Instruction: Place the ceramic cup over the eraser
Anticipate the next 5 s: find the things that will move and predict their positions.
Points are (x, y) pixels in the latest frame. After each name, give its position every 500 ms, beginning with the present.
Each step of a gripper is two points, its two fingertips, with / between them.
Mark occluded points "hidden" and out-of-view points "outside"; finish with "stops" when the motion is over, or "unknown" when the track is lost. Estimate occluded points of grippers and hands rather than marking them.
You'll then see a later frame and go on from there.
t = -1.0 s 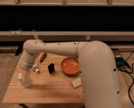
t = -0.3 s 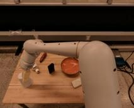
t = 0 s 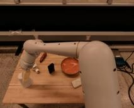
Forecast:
white ceramic cup: (25, 80) (25, 80) (25, 80) (25, 80) (25, 80) (25, 80) (25, 80) (25, 80) (25, 80) (26, 77) (29, 71)
robot's right gripper: (24, 84)/(18, 70) (24, 84)/(18, 70) (24, 84)/(18, 70) (23, 81)/(16, 68) (24, 78)/(17, 67) (22, 82)/(15, 72) (23, 84)/(16, 74) (24, 83)/(18, 73) (22, 81)/(20, 77) (20, 77)/(19, 76) (22, 70)/(21, 69)

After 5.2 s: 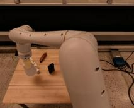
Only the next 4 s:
white ceramic cup: (30, 68) (37, 65) (44, 62) (49, 63) (50, 65) (50, 68) (50, 71) (50, 71) (51, 72)
robot's right gripper: (26, 67)/(26, 66) (34, 62)/(33, 61) (41, 59)/(40, 58) (46, 60)/(46, 59) (47, 62)/(46, 61) (47, 67)/(46, 64) (48, 73)/(45, 63) (48, 73)/(44, 61) (46, 69)/(41, 58)

